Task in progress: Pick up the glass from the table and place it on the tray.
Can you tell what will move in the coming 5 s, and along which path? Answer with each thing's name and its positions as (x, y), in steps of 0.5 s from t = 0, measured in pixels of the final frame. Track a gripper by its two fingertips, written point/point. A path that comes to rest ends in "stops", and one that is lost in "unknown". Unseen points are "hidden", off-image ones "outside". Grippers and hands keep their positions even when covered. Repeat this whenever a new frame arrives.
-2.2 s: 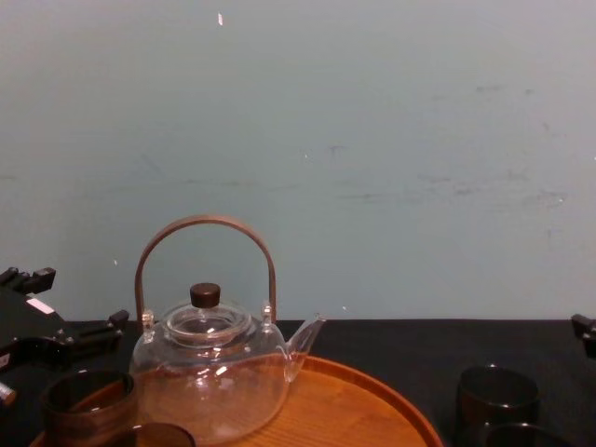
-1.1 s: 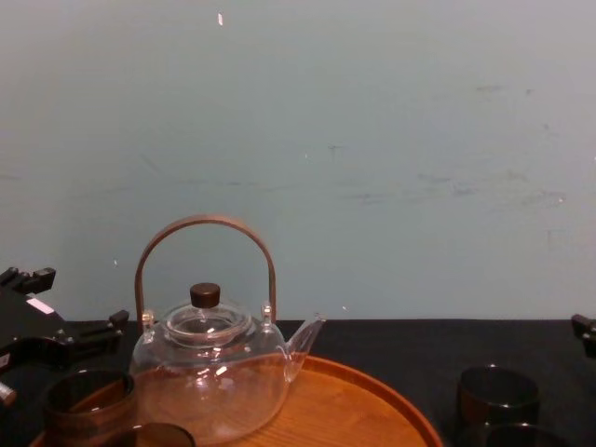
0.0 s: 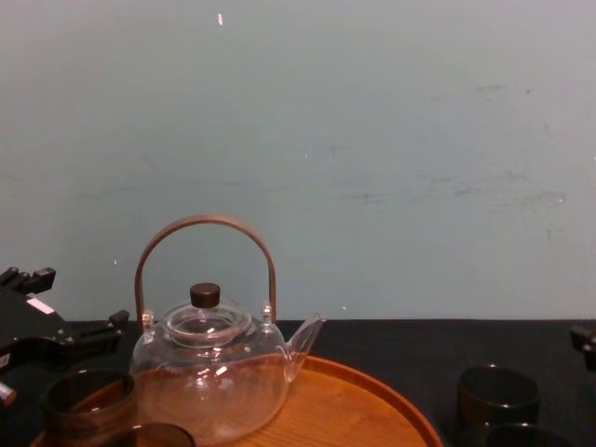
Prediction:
right gripper: (575, 335)/(594, 296) outside outside outside outside outside outside (503, 445)/(557, 444) (500, 445)/(553, 445) (497, 445)/(548, 445) (494, 445)/(544, 445)

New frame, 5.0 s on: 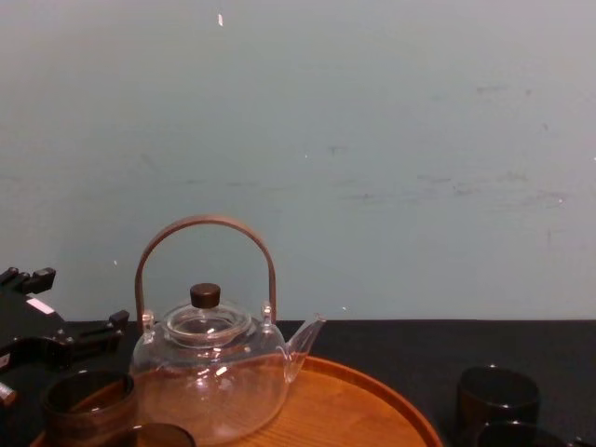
dark tinted glass: (517, 439) (511, 435) (447, 425) (363, 429) (319, 432) (311, 439) (310, 441) (308, 445) stops
right gripper: (494, 445)/(544, 445) (484, 445)/(533, 435) (410, 445)/(461, 412) (331, 445)/(382, 421) (289, 445)/(339, 425) (281, 445)/(332, 439) (279, 445)/(331, 445) (268, 445)/(336, 439) (278, 443)/(347, 412) (327, 432)/(391, 365) (433, 444)/(491, 383)

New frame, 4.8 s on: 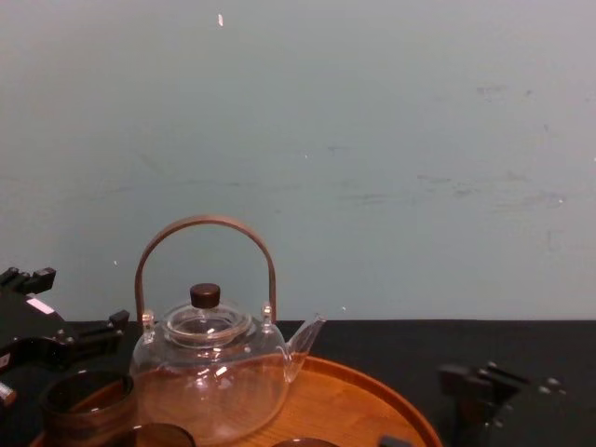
right gripper: (384, 445)/(443, 380) (507, 440)/(562, 386) (489, 445)/(541, 419) (506, 414)/(565, 381) (479, 414)/(537, 380) (466, 413)/(532, 381) (459, 414)/(524, 383) (459, 416)/(516, 385) stops

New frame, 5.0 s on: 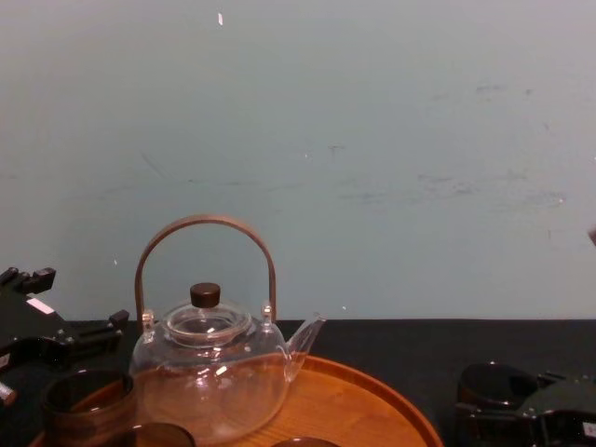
dark tinted glass: (496, 409) (496, 409) (492, 406) (442, 378) (397, 375) (373, 390) (362, 401) (363, 407) stops
right gripper: (460, 415)/(513, 385) (460, 415)/(513, 385) (455, 413)/(508, 382) (405, 386)/(459, 345) (360, 383)/(413, 340) (336, 401)/(389, 355) (326, 414)/(378, 368) (326, 419)/(381, 372) (328, 406)/(385, 357) (363, 353)/(422, 306) (472, 343)/(532, 301)

